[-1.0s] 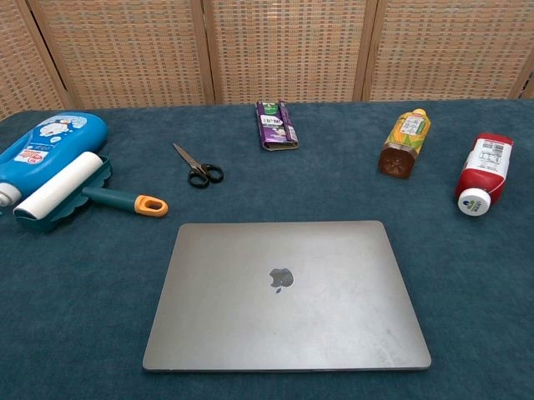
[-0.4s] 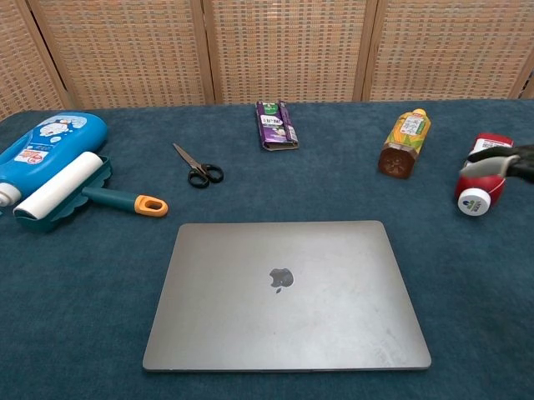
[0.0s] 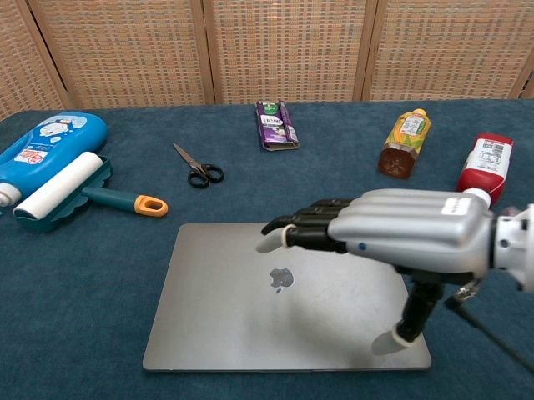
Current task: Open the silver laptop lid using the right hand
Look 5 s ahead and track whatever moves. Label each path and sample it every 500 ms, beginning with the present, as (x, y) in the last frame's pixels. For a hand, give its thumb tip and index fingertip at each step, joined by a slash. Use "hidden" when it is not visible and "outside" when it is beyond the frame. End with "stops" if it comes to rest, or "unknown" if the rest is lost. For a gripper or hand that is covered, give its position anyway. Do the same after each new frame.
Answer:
silver laptop: (285, 296) (285, 296) (285, 296) (285, 296) (282, 289) (281, 265) (296, 242) (294, 239) (295, 238) (294, 236) (292, 224)
right robot hand: (373, 348)/(257, 248) (291, 380)/(184, 292) (285, 389)/(182, 306) (280, 388)/(184, 302) (270, 363)/(186, 284) (263, 301)/(195, 239) (292, 230)/(229, 178) (287, 206)/(233, 153) (290, 196)/(239, 143) (288, 190)/(237, 136) (287, 164)/(240, 111)
left robot hand: outside outside outside outside outside outside outside (49, 195)/(90, 218) (119, 222)/(154, 254) (167, 244)/(195, 274) (188, 254)/(214, 282)

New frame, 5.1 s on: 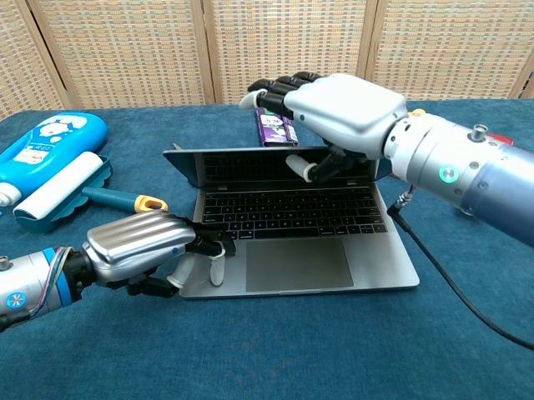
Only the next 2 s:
silver laptop: (291, 221) (290, 195) (290, 181) stops
right robot hand: (287, 158)/(240, 105) (305, 128)/(270, 83) (322, 97)/(293, 53) (343, 76)/(319, 33) (344, 57)/(324, 12)
left robot hand: (191, 255)/(217, 283) (193, 254)/(219, 283) (193, 254)/(219, 283) (192, 254)/(219, 283) (170, 231)/(211, 244)

